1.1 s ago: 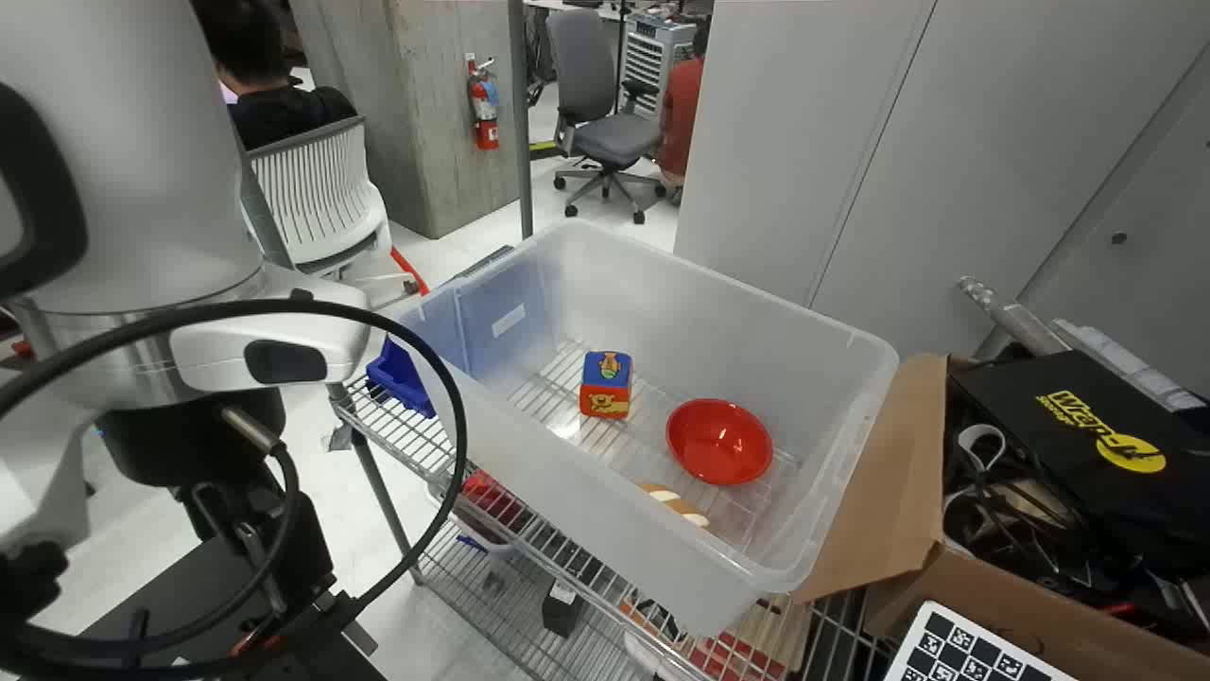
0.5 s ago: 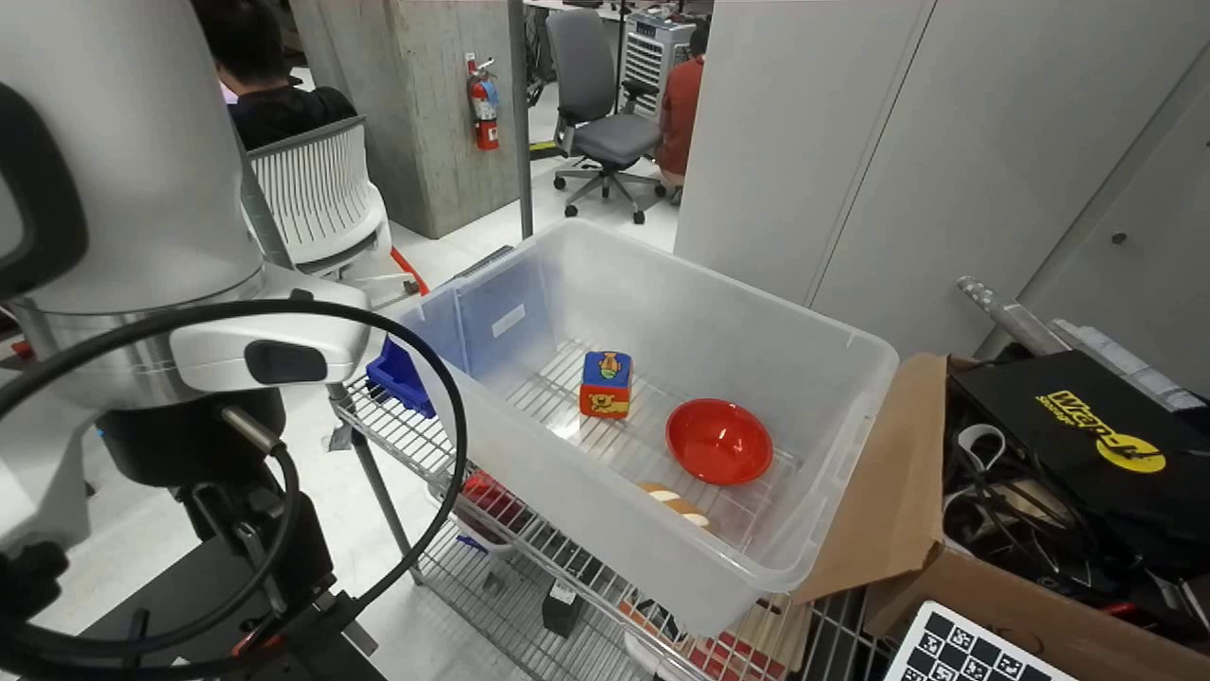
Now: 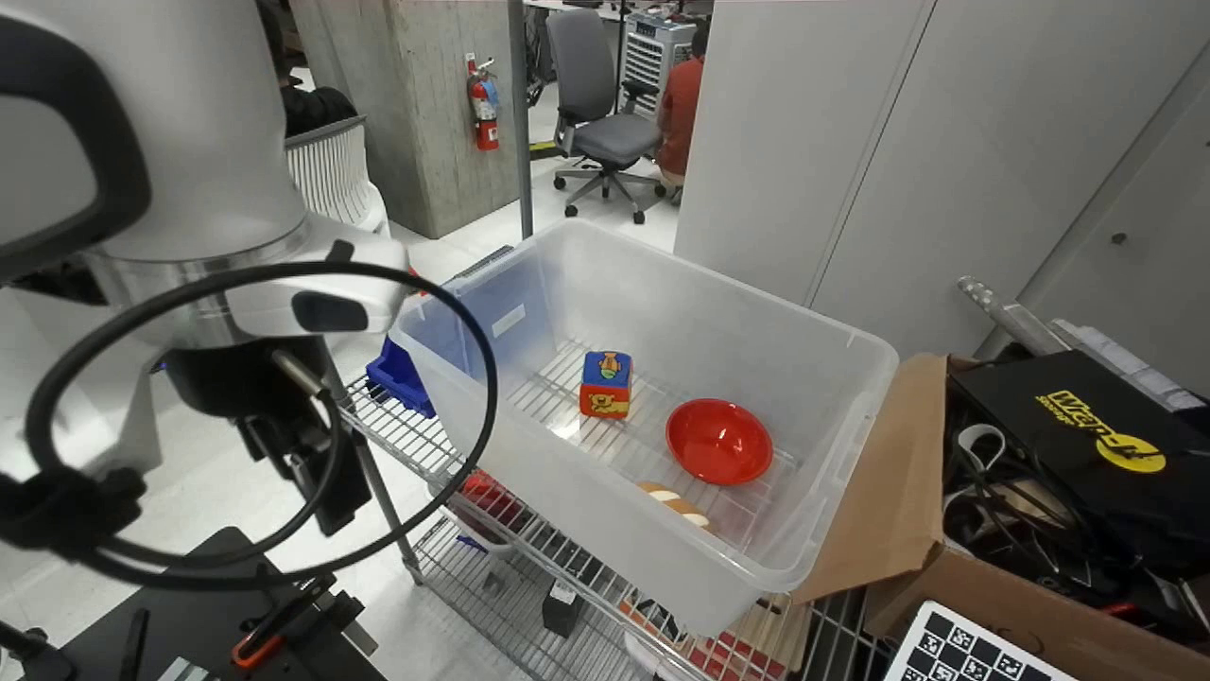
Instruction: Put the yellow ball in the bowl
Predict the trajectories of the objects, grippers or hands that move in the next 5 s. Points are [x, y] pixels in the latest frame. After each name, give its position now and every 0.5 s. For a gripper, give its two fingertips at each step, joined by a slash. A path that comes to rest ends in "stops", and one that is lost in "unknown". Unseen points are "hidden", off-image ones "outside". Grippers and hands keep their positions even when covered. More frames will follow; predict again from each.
gripper: [337, 530]/[271, 463] [453, 359]/[396, 301] [541, 314]/[494, 261] [582, 347]/[547, 296] [575, 427]/[547, 380] [555, 454]/[519, 416] [554, 457]/[514, 426] [533, 444]/[495, 413] [513, 436]/[497, 417] [528, 437]/[520, 428] [616, 364]/[608, 356]

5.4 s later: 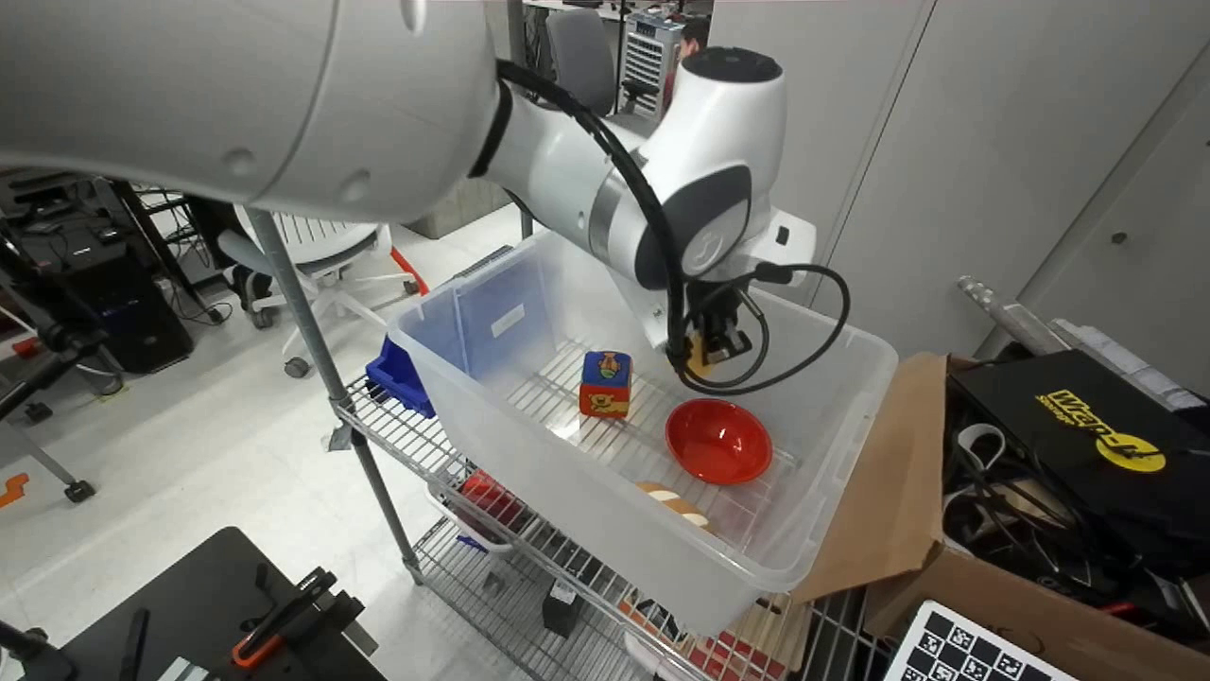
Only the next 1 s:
yellow ball: [701, 352] [703, 398] [705, 439]
gripper: [709, 362]/[702, 351] [734, 419]/[727, 409] [723, 445]/[712, 430]

